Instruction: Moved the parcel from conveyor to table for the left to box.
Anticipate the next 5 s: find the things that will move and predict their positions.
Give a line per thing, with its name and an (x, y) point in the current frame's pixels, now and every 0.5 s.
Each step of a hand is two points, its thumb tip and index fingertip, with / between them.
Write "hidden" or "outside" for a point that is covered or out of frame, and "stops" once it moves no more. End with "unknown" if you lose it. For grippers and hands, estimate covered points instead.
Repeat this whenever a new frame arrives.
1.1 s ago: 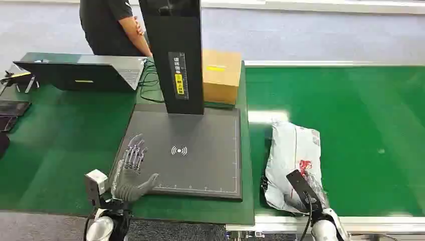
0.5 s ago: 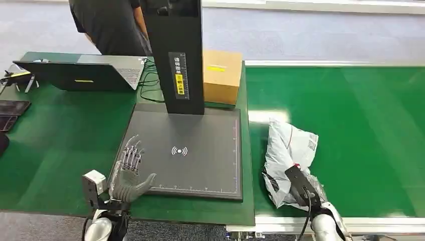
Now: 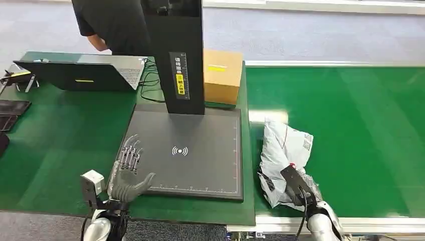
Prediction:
white plastic parcel with red print: (286, 164) (302, 152) (336, 138) (256, 145) (213, 159) (202, 154) (199, 154) (198, 157) (198, 157) (196, 156) (191, 155)
left robot hand: (154, 173)/(137, 135) (149, 172)/(132, 133) (151, 170)/(134, 130) (143, 164)/(122, 126) (136, 160)/(112, 123) (134, 157)/(110, 121) (134, 156)/(110, 120) (146, 163)/(121, 124) (170, 172)/(152, 131) (178, 173)/(172, 137) (168, 169)/(162, 143)
right robot hand: (287, 182)/(295, 166) (315, 168)/(319, 151) (349, 166)/(360, 147) (285, 158)/(279, 134) (234, 157)/(225, 137) (221, 154)/(214, 129) (222, 156)/(225, 113) (246, 163)/(261, 110) (275, 169)/(298, 117) (282, 172)/(307, 124) (285, 173)/(312, 126)

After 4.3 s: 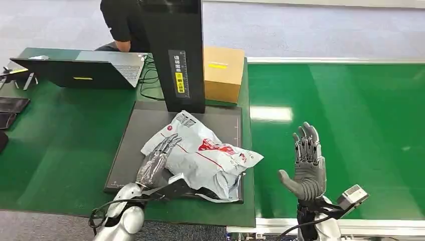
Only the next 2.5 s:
white plastic parcel with red print: (198, 157) (193, 156) (188, 154) (163, 156) (110, 161) (56, 167)
left robot hand: (182, 175)/(177, 135) (172, 171)/(166, 141) (162, 167)/(155, 146) (155, 164)/(149, 149) outside outside
right robot hand: (280, 172)/(305, 123) (284, 173)/(310, 125) (287, 174)/(315, 128) (290, 174)/(319, 130) (292, 172)/(322, 130) (294, 170)/(326, 130)

